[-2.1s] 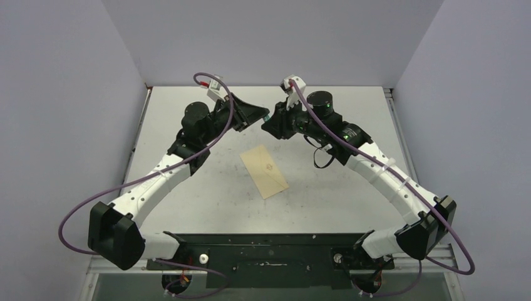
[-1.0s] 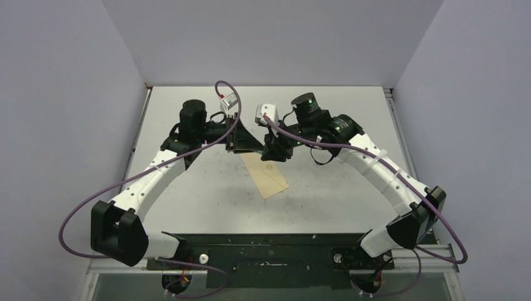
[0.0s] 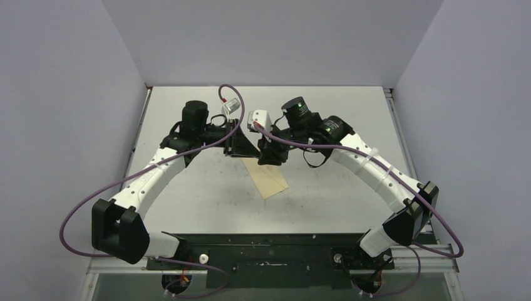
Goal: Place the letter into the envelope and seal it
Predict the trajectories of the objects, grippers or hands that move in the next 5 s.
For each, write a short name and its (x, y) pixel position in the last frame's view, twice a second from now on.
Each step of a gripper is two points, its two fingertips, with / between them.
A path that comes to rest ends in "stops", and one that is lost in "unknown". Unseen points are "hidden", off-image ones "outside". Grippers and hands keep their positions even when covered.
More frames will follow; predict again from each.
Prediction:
green and white glue stick: hidden (257, 148) (257, 141) (258, 143) (258, 144) (258, 144) (258, 143) (258, 143) (260, 141) (263, 138) (264, 137)
small white glue cap: hidden (341, 160) (341, 160) (341, 160) (341, 160) (341, 160) (341, 160) hidden (294, 127) (284, 131) (270, 136)
robot's left gripper: (259, 155)/(260, 154) (255, 147)/(257, 146) (253, 140)/(254, 138) (254, 142)/(255, 140) (254, 143)/(256, 141) (254, 143)/(256, 141) (254, 143)/(256, 141) (254, 142)/(256, 140) (255, 142)/(257, 140) (261, 137)/(262, 136) (261, 137)/(262, 136)
robot's right gripper: (259, 161)/(260, 155) (265, 154)/(276, 133) (334, 135)/(357, 142) (338, 157)/(356, 162) (335, 156)/(347, 158) (336, 156)/(345, 158) (336, 159)/(343, 161) (337, 159)/(342, 160) (322, 139)/(326, 140) (273, 130)/(276, 130) (271, 134)/(273, 134)

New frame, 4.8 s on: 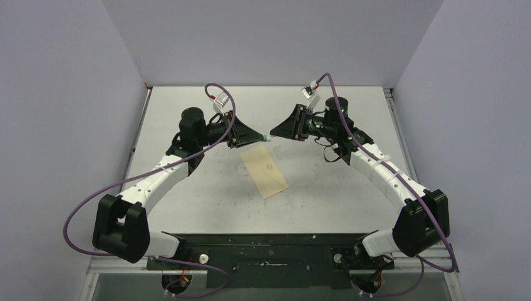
green and white glue stick: (265, 137) (264, 138) (262, 135) (259, 124) (258, 123) (259, 125) (263, 128) (266, 130) (266, 128) stops
small white glue cap: (271, 135) (269, 137) (267, 136) (264, 125) (263, 124) (264, 125) (269, 128) (273, 129) hidden hidden hidden
robot's left gripper: (261, 137)/(263, 136) (261, 138)/(262, 136) (260, 136)/(261, 134) (258, 124)/(258, 122) (257, 123)/(257, 122) (259, 125)/(259, 125) (262, 123)/(263, 125) (265, 130)/(265, 129) stops
robot's right gripper: (271, 132)/(273, 133) (268, 135)/(271, 135) (267, 134)/(270, 135) (265, 123)/(266, 124) (261, 122)/(261, 124) (260, 124)/(260, 126) (260, 121)/(259, 123) (281, 110)/(282, 119) (270, 127)/(271, 130) (268, 128)/(268, 129) (266, 122)/(266, 123)

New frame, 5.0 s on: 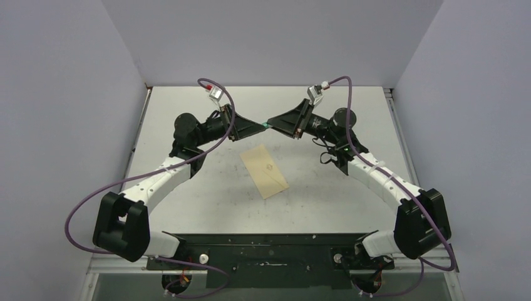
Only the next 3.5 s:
green and white glue stick: (266, 126) (281, 147) (295, 168) (303, 183) (295, 184) (290, 185) stops
robot's left gripper: (266, 127)/(266, 127) (258, 138)/(266, 137) (245, 152)/(260, 149) (243, 157)/(258, 154) (238, 159)/(255, 155) (222, 157)/(243, 151) (178, 148)/(203, 136) (156, 161)/(182, 148)
robot's right gripper: (267, 122)/(267, 124) (288, 135)/(290, 138) (303, 167)/(307, 170) (302, 175)/(307, 178) (293, 168)/(308, 174) (303, 157)/(324, 163) (343, 132)/(370, 140) (360, 129)/(389, 138)

